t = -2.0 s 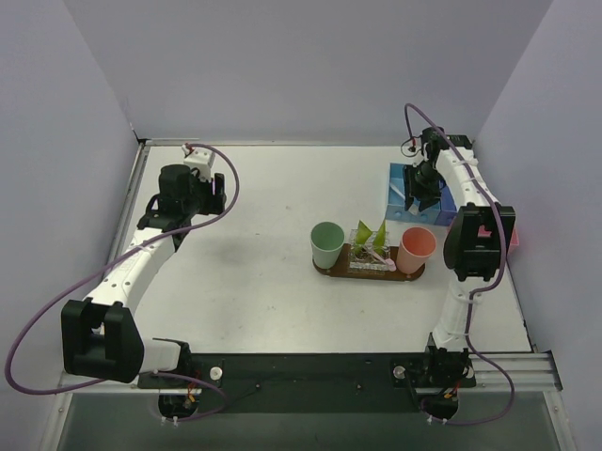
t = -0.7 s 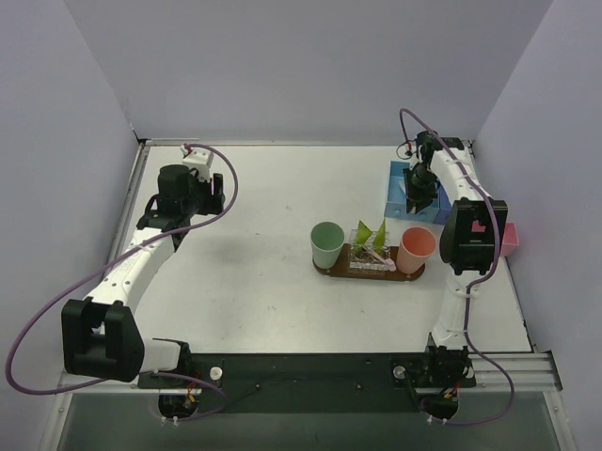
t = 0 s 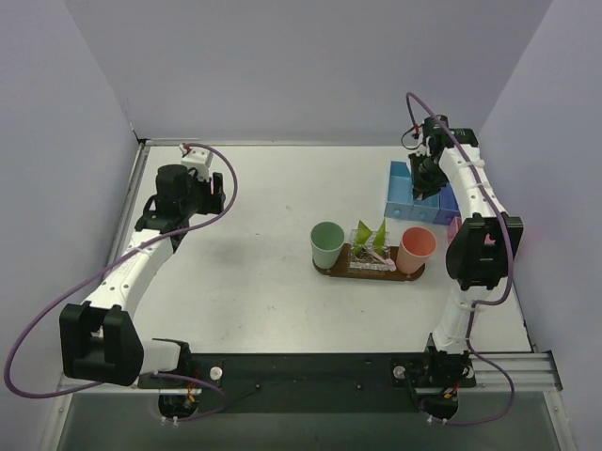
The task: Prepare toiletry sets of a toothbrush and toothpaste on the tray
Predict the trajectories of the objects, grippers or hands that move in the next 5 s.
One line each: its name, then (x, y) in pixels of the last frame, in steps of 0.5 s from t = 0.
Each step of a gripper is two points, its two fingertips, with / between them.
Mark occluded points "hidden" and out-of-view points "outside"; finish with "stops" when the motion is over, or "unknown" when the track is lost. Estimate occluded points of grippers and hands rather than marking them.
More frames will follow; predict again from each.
white toothbrush: (415, 179) (388, 159) (353, 185) (330, 219) (326, 233) (326, 241) (325, 249) (323, 255) (321, 267) stops
robot's left gripper: (202, 193)/(225, 196) (209, 187)/(232, 191) (295, 195)/(310, 222) (301, 199)/(310, 230) (307, 205)/(314, 234) (315, 221)/(317, 235) (318, 244)/(318, 249) (317, 261)/(317, 265) (318, 280)/(318, 284) (318, 284)/(317, 287) (318, 286)/(317, 290)
robot's right gripper: (416, 198)/(418, 198) (395, 180)/(398, 179) (360, 217)/(363, 217) (349, 252)/(351, 251) (344, 259)/(346, 259) (342, 261)/(344, 260) (342, 260)/(344, 259) (346, 238)/(360, 231) (338, 258)/(347, 243) (331, 266)/(336, 249) (329, 268)/(332, 255)

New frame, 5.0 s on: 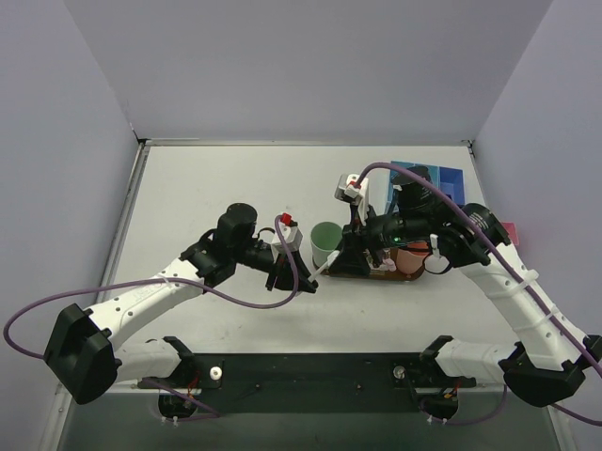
white toothbrush: (323, 268) (323, 268) (324, 267) (325, 266) (355, 251) (364, 243) hidden hidden hidden hidden hidden
robot's left gripper: (318, 287)/(317, 290) (318, 289)/(317, 292) (318, 289)/(317, 293) (321, 273)/(316, 294) (294, 227)/(301, 252) (288, 218)/(298, 242) stops
robot's right gripper: (329, 268)/(332, 254) (327, 266)/(331, 251) (327, 259)/(328, 256) (332, 253)/(334, 249) (362, 243)/(365, 238) (366, 236)/(369, 232) (356, 243)/(359, 238) (352, 247)/(354, 243) stops

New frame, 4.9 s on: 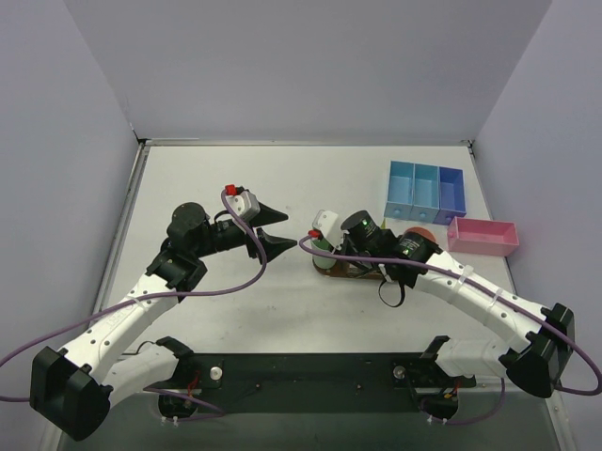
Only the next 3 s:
robot's left gripper: (287, 216)/(298, 242) (287, 217)/(298, 242) (287, 217)/(298, 242) (286, 215)/(297, 240) (233, 188)/(255, 195) (195, 182)/(226, 183) (188, 180)/(220, 182)
robot's right gripper: (353, 251)/(355, 247) (352, 253)/(357, 244) (349, 257)/(360, 238) (349, 245)/(364, 228) (404, 208)/(425, 207) (446, 198)/(470, 202) (449, 200)/(474, 203)

